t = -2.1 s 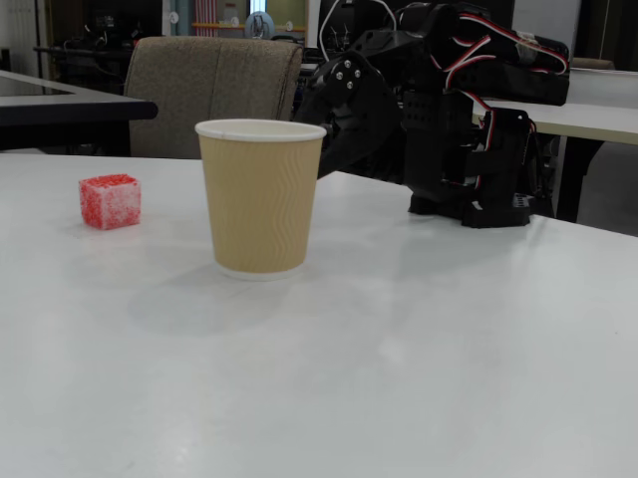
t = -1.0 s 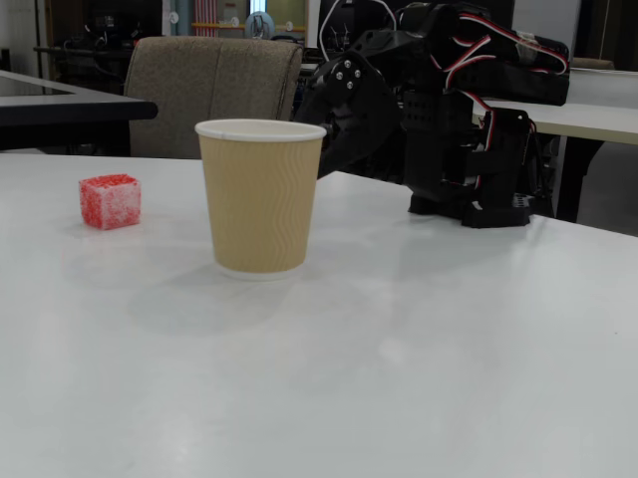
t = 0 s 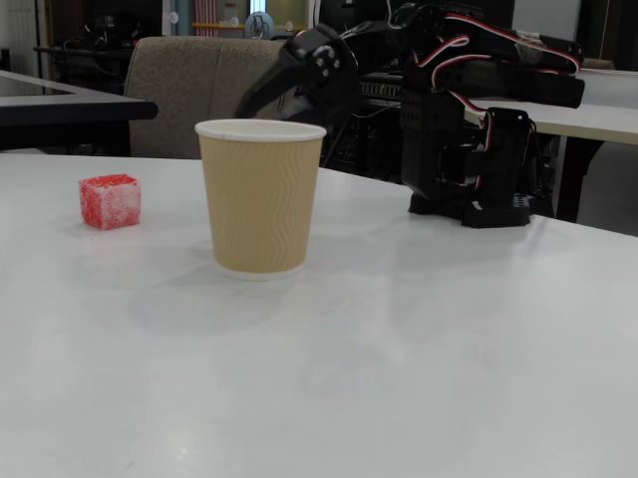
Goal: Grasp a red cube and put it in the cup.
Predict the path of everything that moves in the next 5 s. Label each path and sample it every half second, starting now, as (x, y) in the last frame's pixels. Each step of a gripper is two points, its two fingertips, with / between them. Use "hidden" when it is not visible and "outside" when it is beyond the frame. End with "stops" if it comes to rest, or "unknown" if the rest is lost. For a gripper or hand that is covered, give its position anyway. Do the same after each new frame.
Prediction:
black robot gripper: (236, 118)/(251, 136) (221, 133)/(234, 145) (206, 147)/(217, 154) (190, 161)/(199, 162) (170, 163)/(180, 162) (149, 166)/(160, 162) (129, 167)/(142, 161) (114, 167)/(129, 159) (105, 172)/(119, 161) (105, 185)/(114, 171) (105, 198)/(109, 180)

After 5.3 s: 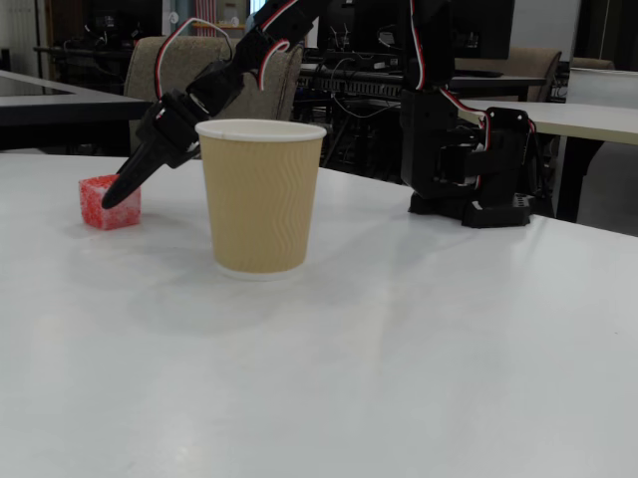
red cube: (110, 201) (110, 201) (110, 201) (110, 201) (110, 201) (108, 201) (104, 198) (106, 192) (115, 186) (147, 153) (177, 120)
black robot gripper: (105, 205)/(107, 186) (101, 199)/(97, 182) (83, 186)/(85, 168) (81, 190)/(85, 171) (89, 203)/(92, 182) (93, 212)/(96, 188) (90, 212)/(96, 188) (92, 205)/(96, 188) (101, 198)/(106, 182) (134, 164)/(139, 152) (166, 128)/(169, 120)

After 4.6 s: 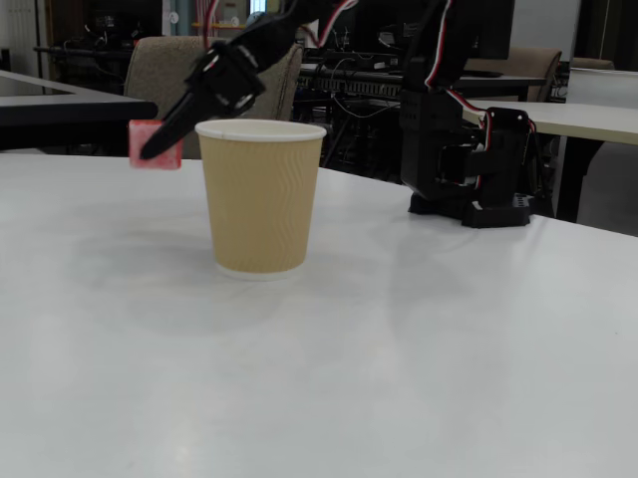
red cube: (155, 144) (185, 111) (198, 88) (211, 78) (228, 71) (243, 63) (251, 58) (253, 60) hidden hidden hidden
black robot gripper: (143, 155)/(148, 143) (174, 118)/(177, 111) (186, 92)/(188, 89) (201, 79)/(197, 80) (221, 70)/(211, 75) (239, 59)/(224, 68) (248, 53)/(231, 63) (251, 54)/(233, 66) (258, 55)/(232, 77) (249, 55)/(230, 77) (215, 70)/(211, 82)

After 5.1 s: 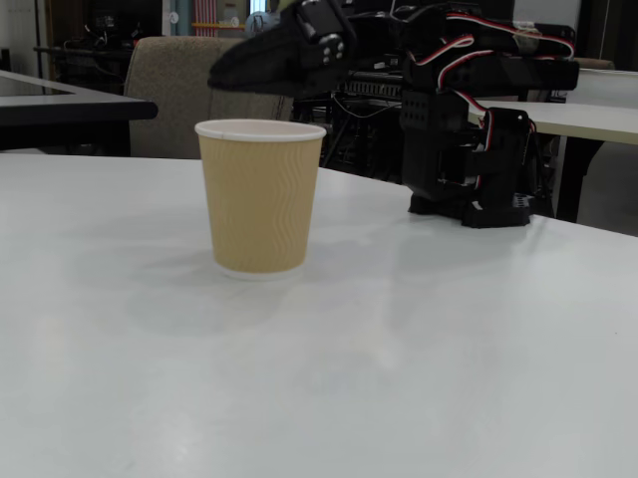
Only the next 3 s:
black robot gripper: (210, 72)/(208, 83) (237, 116)/(247, 136) (284, 171)/(291, 180) (298, 189)/(305, 192) (301, 194)/(308, 195) stops

